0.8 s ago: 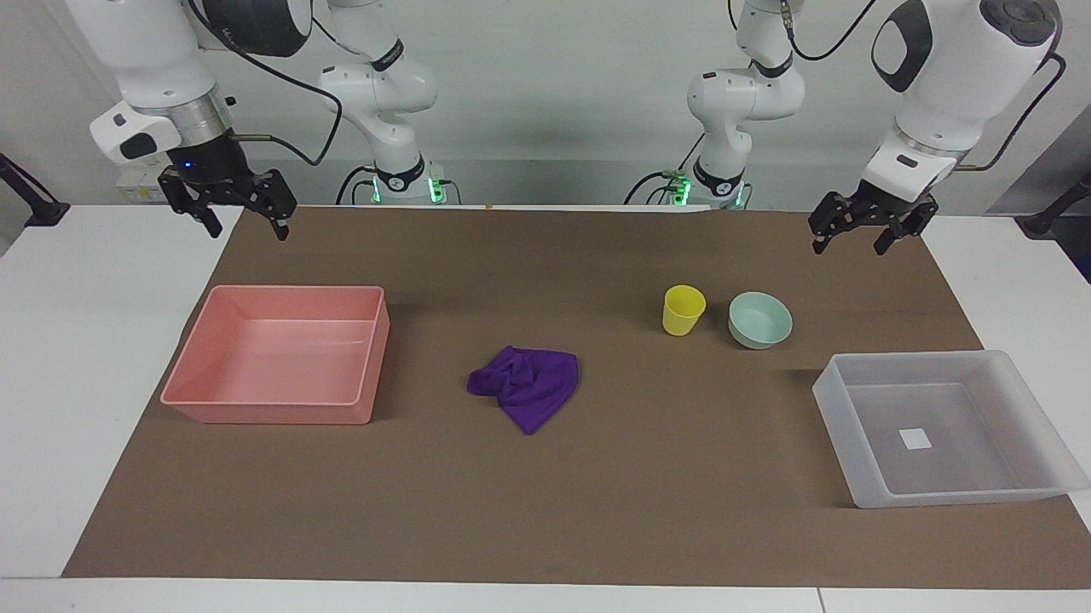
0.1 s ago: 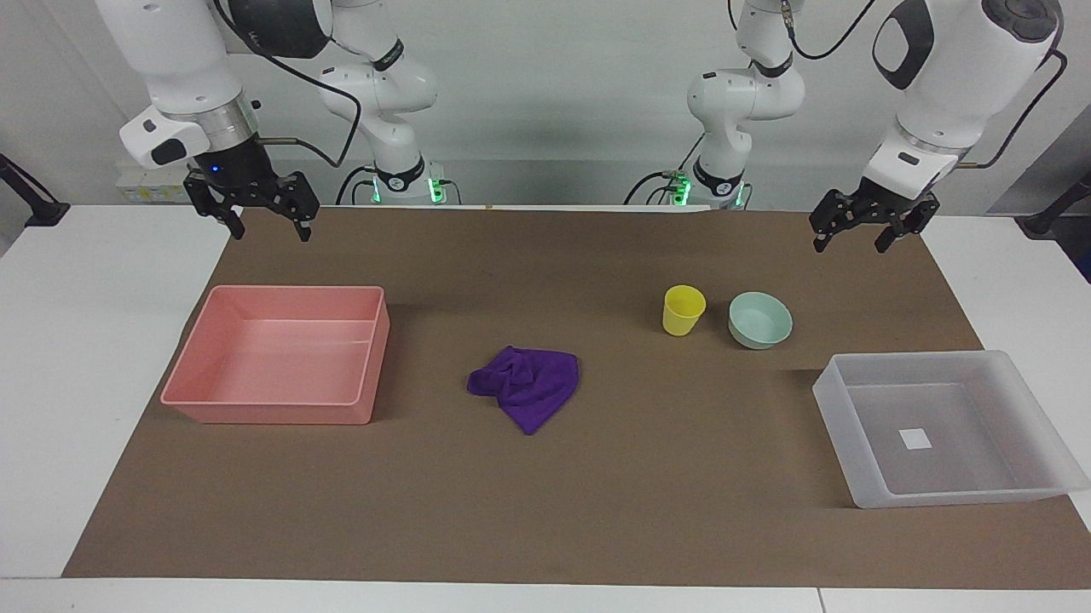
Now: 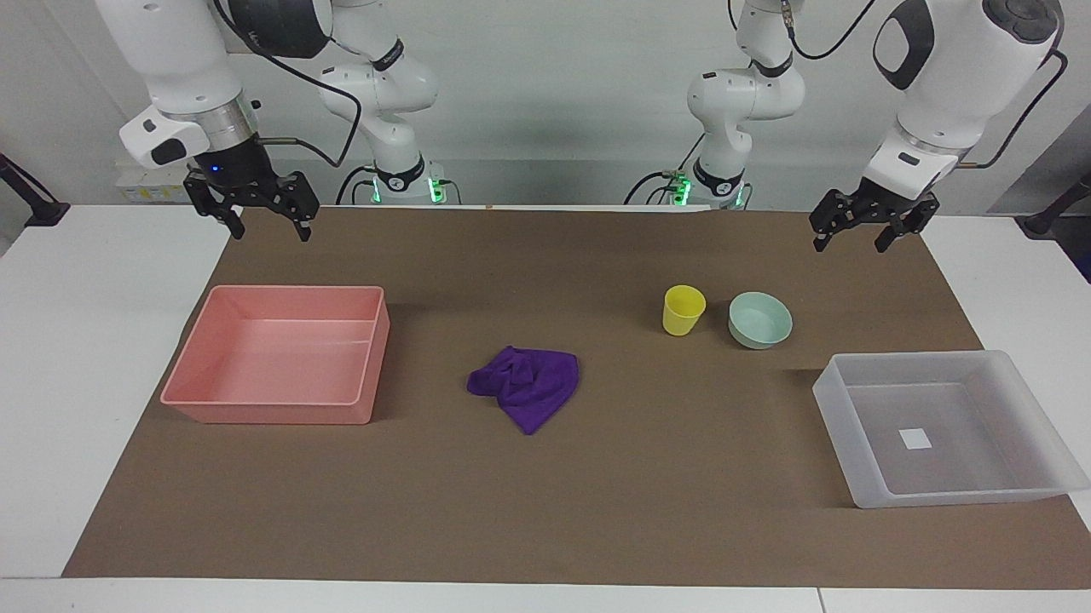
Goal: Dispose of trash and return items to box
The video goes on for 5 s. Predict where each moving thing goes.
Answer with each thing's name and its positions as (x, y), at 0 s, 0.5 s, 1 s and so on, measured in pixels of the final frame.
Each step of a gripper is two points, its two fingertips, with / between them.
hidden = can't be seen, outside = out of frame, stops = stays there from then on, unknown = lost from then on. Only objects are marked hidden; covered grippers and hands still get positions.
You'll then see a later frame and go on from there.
purple cloth: (527, 387) (527, 387) (527, 387) (527, 387) (527, 387) (527, 388) (462, 362) (376, 328) (303, 318) (293, 344) (295, 355)
pale green bowl: (760, 320) (760, 320) (760, 320) (760, 320) (776, 306) (870, 295) (933, 408) (924, 448) stops
robot's left gripper: (821, 247)/(877, 247) (816, 267)/(866, 265) (777, 301)/(819, 300) (765, 320)/(789, 319) (798, 308)/(800, 308) (895, 292)/(897, 292) (960, 402)/(961, 402) (941, 432)/(952, 428) (943, 407)/(986, 397) (817, 300)/(865, 299) (683, 304)/(727, 305)
robot's right gripper: (242, 235)/(303, 237) (264, 246)/(325, 247) (405, 341)/(461, 342) (479, 376)/(530, 371) (489, 389)/(537, 383) (495, 384)/(515, 382) (462, 338)/(467, 338) (359, 288)/(366, 289) (271, 278)/(277, 279) (269, 322)/(274, 323) (264, 344)/(293, 350)

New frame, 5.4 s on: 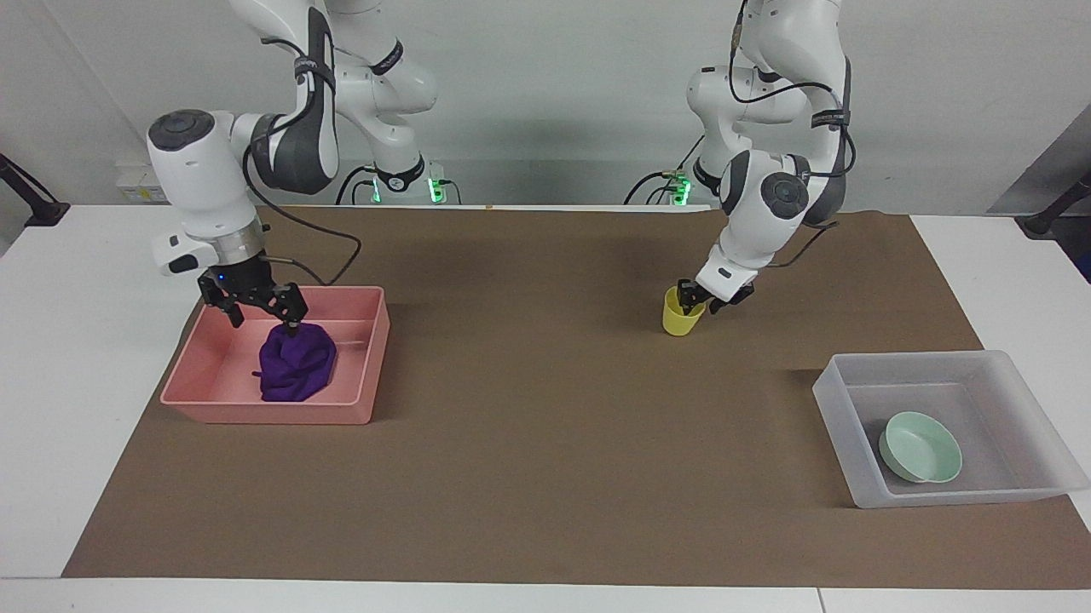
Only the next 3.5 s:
yellow cup: (684, 310) (699, 308) (826, 310) (937, 376) (923, 417) (917, 426) stops
robot's left gripper: (684, 314)/(709, 313) (715, 310)/(717, 309) (854, 296)/(855, 296) (958, 370)/(959, 369) (936, 414)/(937, 413) (951, 421)/(979, 410) (903, 318)/(954, 310) (821, 287)/(875, 280)
robot's right gripper: (240, 324)/(291, 333) (212, 248)/(269, 257) (216, 220)/(272, 226) (203, 218)/(264, 223) (206, 221)/(266, 225) (214, 223)/(275, 227) stops

